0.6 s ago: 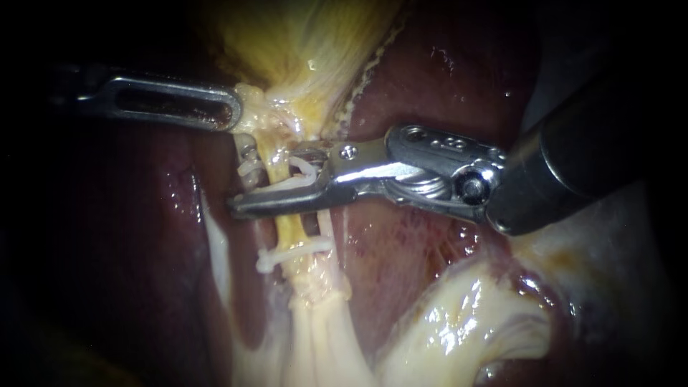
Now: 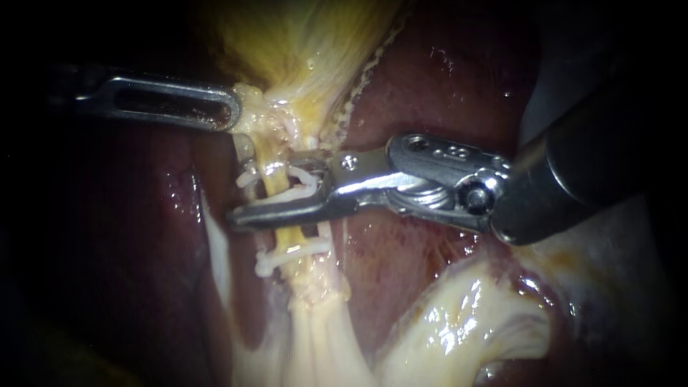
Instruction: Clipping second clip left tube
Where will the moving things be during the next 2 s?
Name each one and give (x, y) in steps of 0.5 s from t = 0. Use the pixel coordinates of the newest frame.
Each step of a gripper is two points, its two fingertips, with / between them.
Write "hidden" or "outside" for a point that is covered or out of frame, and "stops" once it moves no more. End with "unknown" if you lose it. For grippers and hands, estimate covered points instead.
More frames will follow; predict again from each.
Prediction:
white surgical clip: (277, 185) (276, 231) (274, 246) (270, 257) (267, 263)
right gripper: (230, 219)/(241, 154) (232, 269)/(242, 213) (229, 279)/(239, 234) (224, 279)/(231, 250) (220, 274)/(225, 259)

